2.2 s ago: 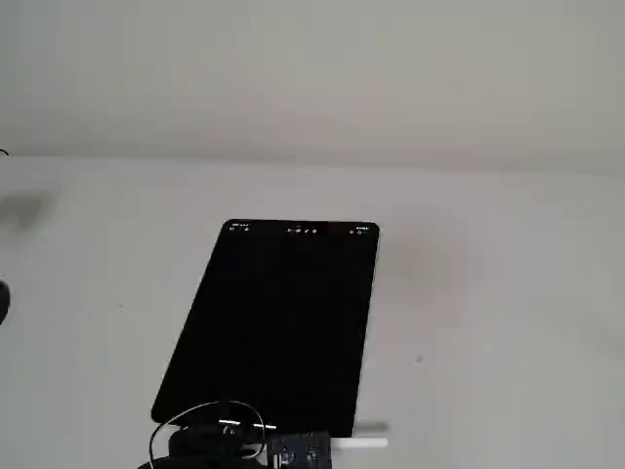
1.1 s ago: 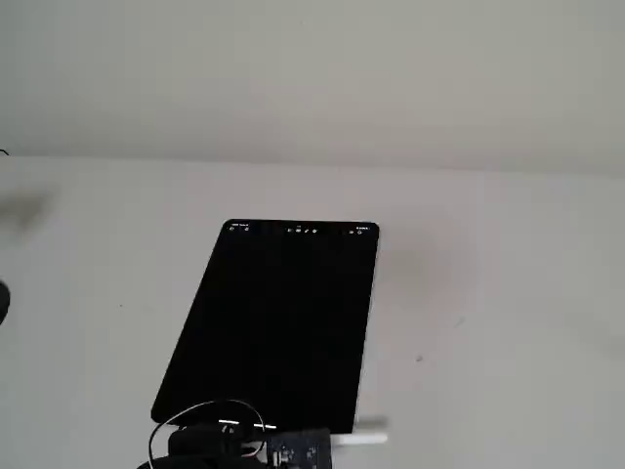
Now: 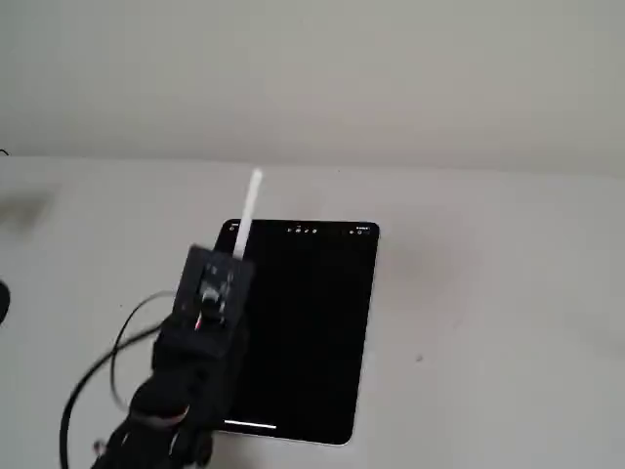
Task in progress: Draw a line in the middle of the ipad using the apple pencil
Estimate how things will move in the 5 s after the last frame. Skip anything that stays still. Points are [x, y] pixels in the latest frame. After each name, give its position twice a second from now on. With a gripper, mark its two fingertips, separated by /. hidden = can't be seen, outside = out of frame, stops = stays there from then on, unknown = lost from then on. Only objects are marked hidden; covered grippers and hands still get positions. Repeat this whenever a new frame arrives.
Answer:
white Apple Pencil: [242, 240] [253, 220] [257, 219] [255, 222] [257, 226] [257, 230] [253, 239] [249, 258] [245, 275] stops
black robot gripper: [227, 285]/[238, 288] [247, 266]/[259, 265] [261, 264]/[272, 260] [264, 261]/[274, 256] [265, 263]/[276, 259] [265, 267]/[276, 262] [261, 275]/[273, 270] [257, 295]/[269, 290] [252, 313]/[264, 308] stops

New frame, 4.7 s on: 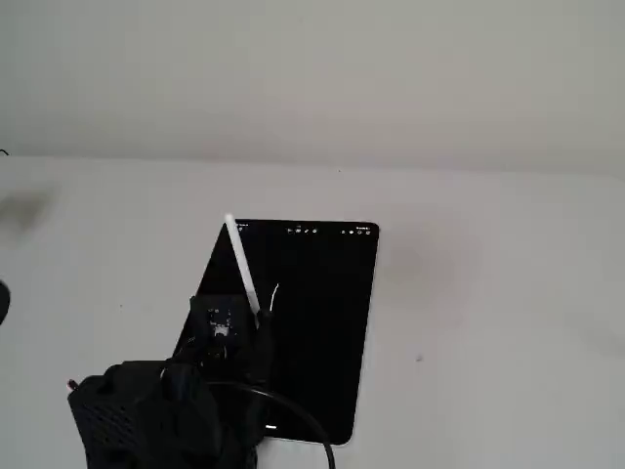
white Apple Pencil: [246, 278] [246, 278] [247, 278] [255, 235] [269, 219] [288, 331] [288, 399] [290, 424] stops
black robot gripper: [252, 317]/[264, 313] [252, 317]/[264, 313] [252, 317]/[264, 313] [241, 275]/[251, 276] [230, 255]/[239, 262] [229, 335]/[231, 347] [227, 396]/[227, 407] [228, 418]/[228, 430] stops

